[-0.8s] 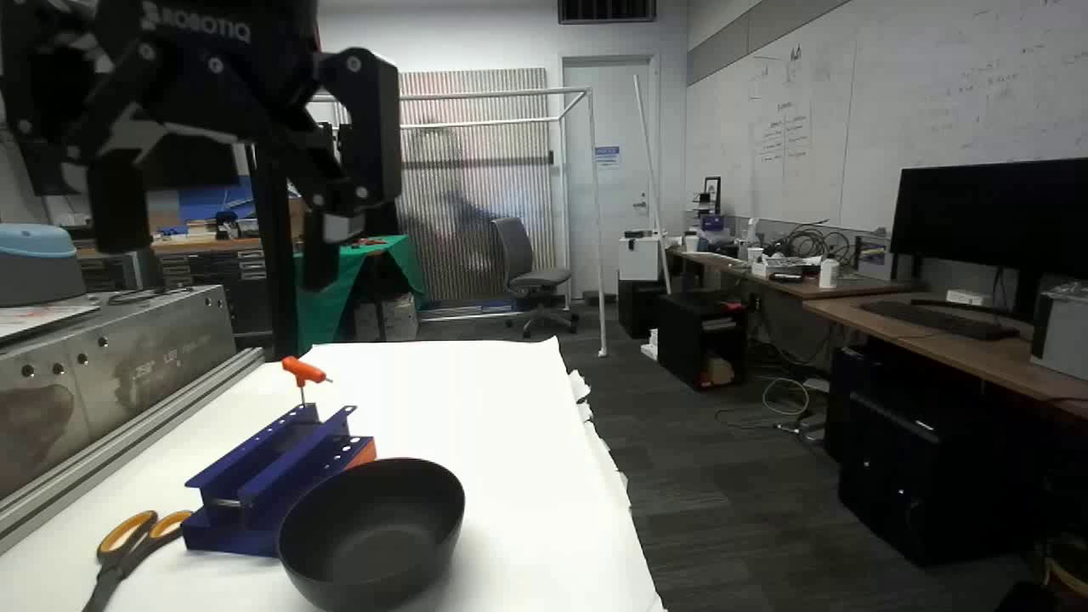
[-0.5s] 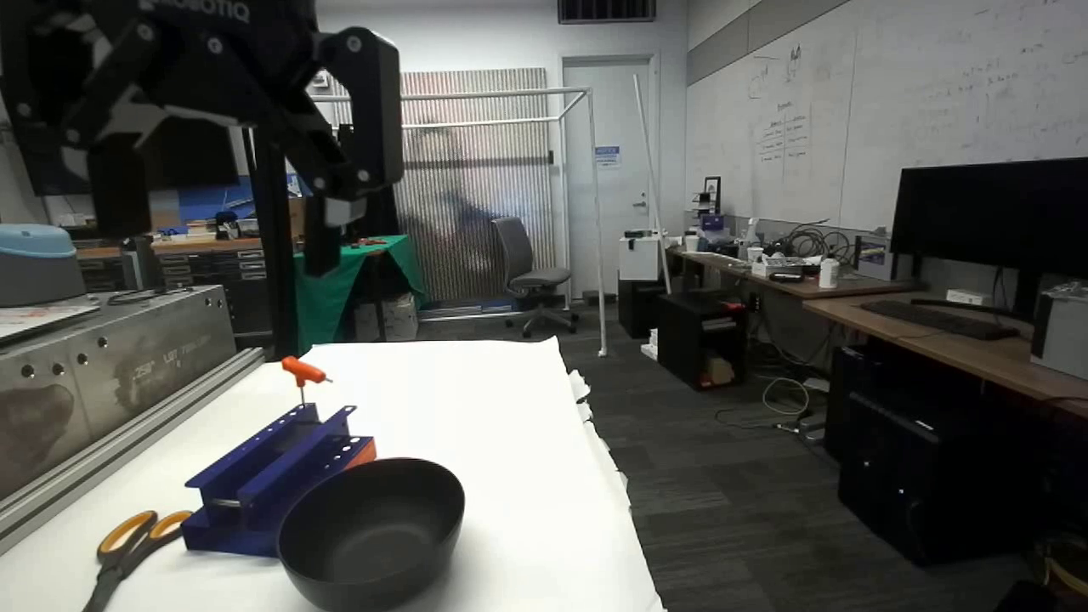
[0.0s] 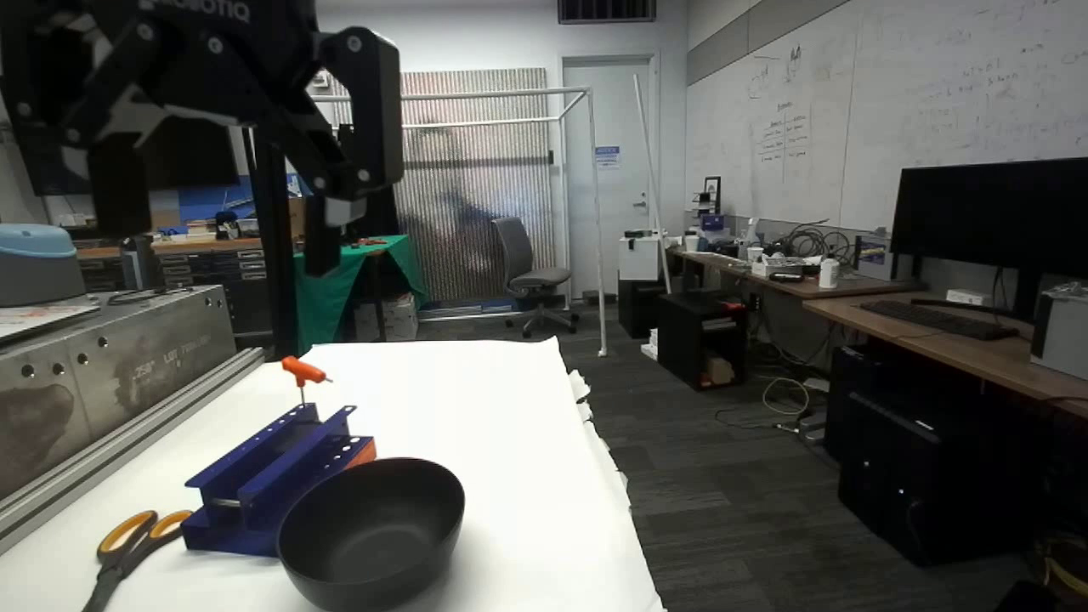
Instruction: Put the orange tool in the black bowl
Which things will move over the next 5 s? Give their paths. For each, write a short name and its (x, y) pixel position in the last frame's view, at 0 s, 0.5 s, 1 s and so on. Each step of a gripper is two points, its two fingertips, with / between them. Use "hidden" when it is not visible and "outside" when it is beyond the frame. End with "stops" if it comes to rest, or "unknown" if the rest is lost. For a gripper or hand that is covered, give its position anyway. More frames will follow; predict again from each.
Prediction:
orange T-handle hex key: (304, 398) (304, 398) (304, 398) (304, 398) (304, 398) (304, 398) (303, 398) (301, 398) (296, 373) (317, 328) (349, 333)
gripper: (321, 274)/(140, 242) (307, 275)/(134, 254) (246, 275)/(125, 282) (234, 324)/(141, 335) (276, 350)/(200, 368) (301, 352)/(229, 369) (318, 361)/(249, 377) (309, 375)/(273, 383) (305, 365)/(290, 368) (293, 262)/(276, 265) (369, 291)/(351, 298)

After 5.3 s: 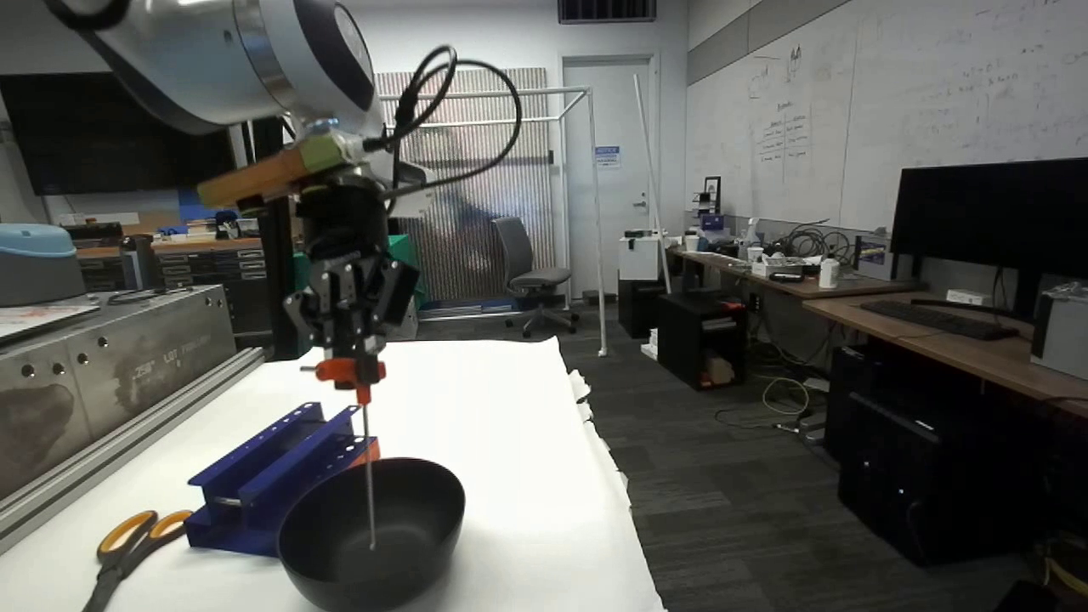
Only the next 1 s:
orange T-handle hex key: (360, 425) (318, 479) (338, 500)
gripper: (369, 385)/(350, 390) (328, 444)/(311, 444) (325, 440)/(301, 439)

